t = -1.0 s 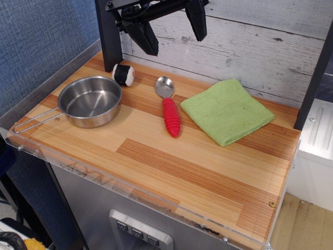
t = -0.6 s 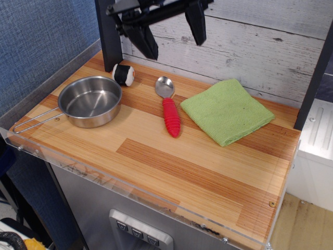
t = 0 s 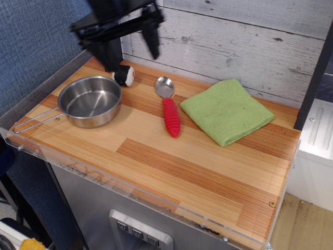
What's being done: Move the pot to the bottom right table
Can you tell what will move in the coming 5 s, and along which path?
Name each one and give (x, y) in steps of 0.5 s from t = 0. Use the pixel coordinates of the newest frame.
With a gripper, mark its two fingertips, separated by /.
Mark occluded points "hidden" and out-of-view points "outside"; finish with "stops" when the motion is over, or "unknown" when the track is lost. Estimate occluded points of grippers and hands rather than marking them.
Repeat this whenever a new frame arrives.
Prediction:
silver pot with wire handle: (88, 103) (88, 103) (88, 103) (88, 103) (88, 103) (87, 103) (84, 106) (90, 98) (96, 90) (152, 90) (201, 102)
black robot gripper: (113, 71)/(156, 59) (104, 85)/(140, 74) (104, 93)/(139, 86) (105, 99)/(139, 97) (100, 103)/(134, 104) (106, 109)/(128, 110) (113, 111)/(121, 114) (117, 96)/(126, 98) (122, 81)/(130, 82) (180, 80)/(190, 81) (232, 95)/(244, 96)

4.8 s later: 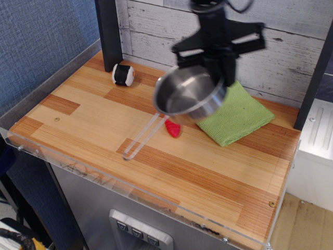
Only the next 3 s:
silver pot with wire handle: (189, 95) (213, 114) (214, 140) (213, 158) (216, 163) (213, 163) (210, 162)
black robot gripper: (219, 85)/(229, 86) (245, 110)/(258, 112) (246, 141)/(259, 144) (246, 166)/(259, 170) (248, 177)/(262, 182) (242, 178)/(269, 184) (236, 178)/(276, 185)

